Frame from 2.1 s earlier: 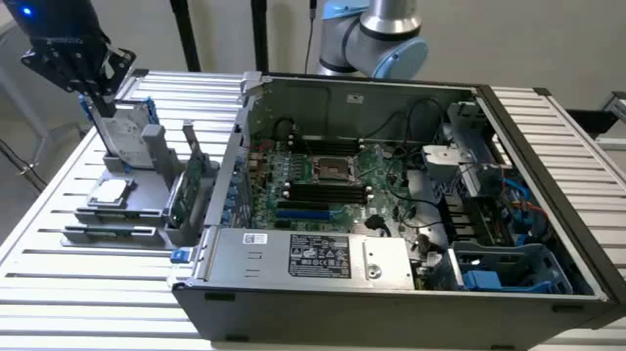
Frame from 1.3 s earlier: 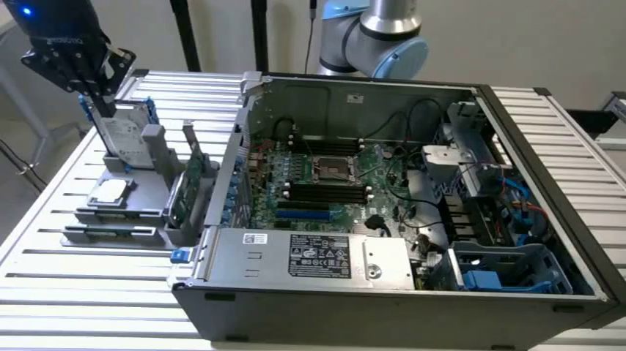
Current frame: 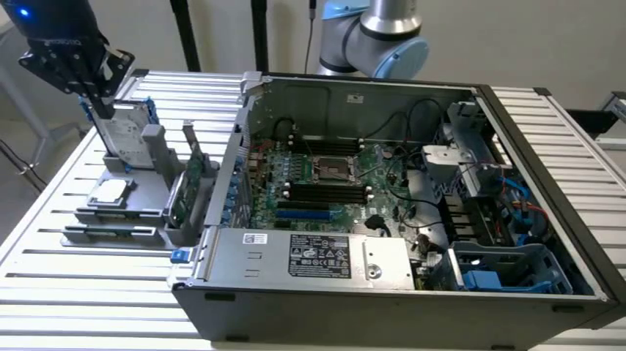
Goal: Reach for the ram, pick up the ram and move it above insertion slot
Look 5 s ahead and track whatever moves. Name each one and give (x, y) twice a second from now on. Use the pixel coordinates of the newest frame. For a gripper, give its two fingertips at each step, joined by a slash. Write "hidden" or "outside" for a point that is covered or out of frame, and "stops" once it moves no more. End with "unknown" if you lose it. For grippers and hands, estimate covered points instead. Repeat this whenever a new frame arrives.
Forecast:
gripper: (111, 116)/(110, 116) (105, 125)/(104, 125) (98, 136)/(97, 136) (90, 148)/(90, 148) (85, 156)/(84, 156) (75, 159)/(74, 159) stops

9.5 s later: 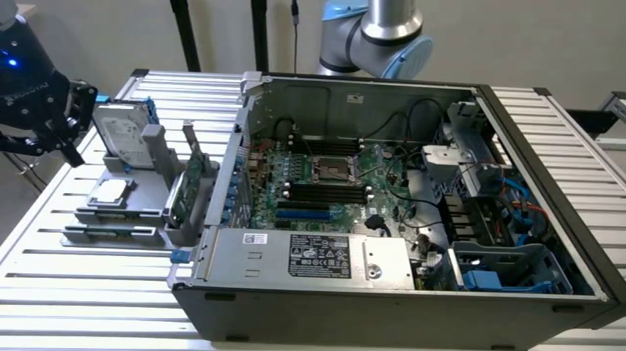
gripper: (77, 164)/(76, 164) (77, 165)/(77, 165) (78, 165)/(77, 166) (78, 166)/(78, 166) (78, 167)/(78, 167) (79, 168)/(78, 168) (79, 168)/(79, 168) (79, 168)/(78, 168) (81, 165)/(77, 172) (86, 162)/(74, 181) (89, 167)/(78, 185)

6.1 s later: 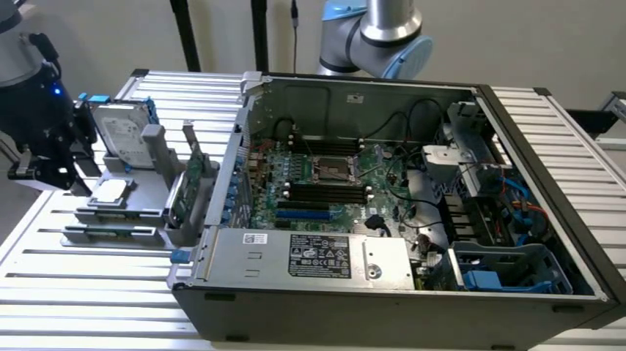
gripper: (94, 178)/(85, 196) (96, 183)/(87, 202) (97, 190)/(88, 208) (98, 196)/(90, 215) (102, 201)/(94, 220) (106, 206)/(98, 225) (109, 210)/(101, 228) (112, 213)/(104, 232) (114, 217)/(107, 235) (116, 220)/(109, 238) (118, 223)/(112, 241)

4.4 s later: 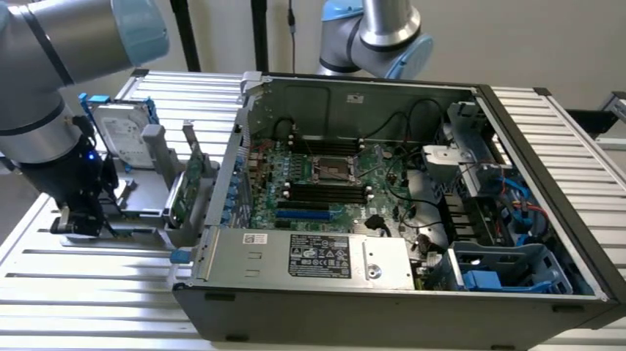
green RAM stick: (112, 233) (112, 233) (112, 233) (112, 233) (112, 233) (112, 233) (112, 233) (112, 232) (112, 230) (110, 227) (105, 220)
gripper: (116, 219)/(109, 238) (118, 222)/(111, 241) (119, 223)/(112, 242) (120, 223)/(113, 241) (121, 223)/(114, 241) (121, 224)/(114, 242) (120, 228)/(117, 238) (118, 232)/(118, 234) (117, 231)/(116, 233) (116, 229)/(115, 231) (111, 222)/(111, 224)

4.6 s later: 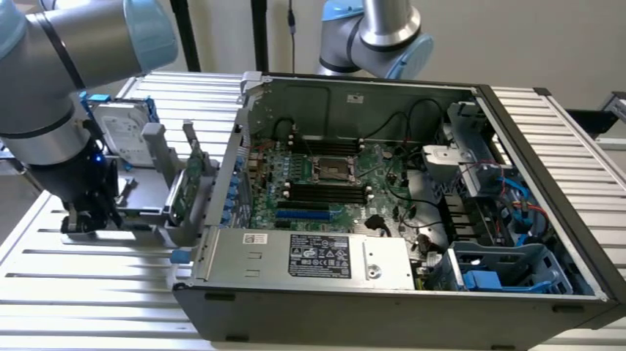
green RAM stick: (110, 226) (104, 218) (101, 209) (99, 200) (102, 189) (105, 178) (108, 167) (113, 156) (120, 150) (129, 147) (139, 144)
gripper: (115, 228)/(114, 230) (110, 220)/(110, 222) (106, 211)/(105, 213) (106, 202)/(105, 204) (110, 191)/(109, 193) (115, 180)/(114, 182) (120, 167)/(119, 170) (124, 156)/(123, 159) (132, 150)/(132, 152) (143, 147)/(142, 149) (153, 143)/(153, 146)

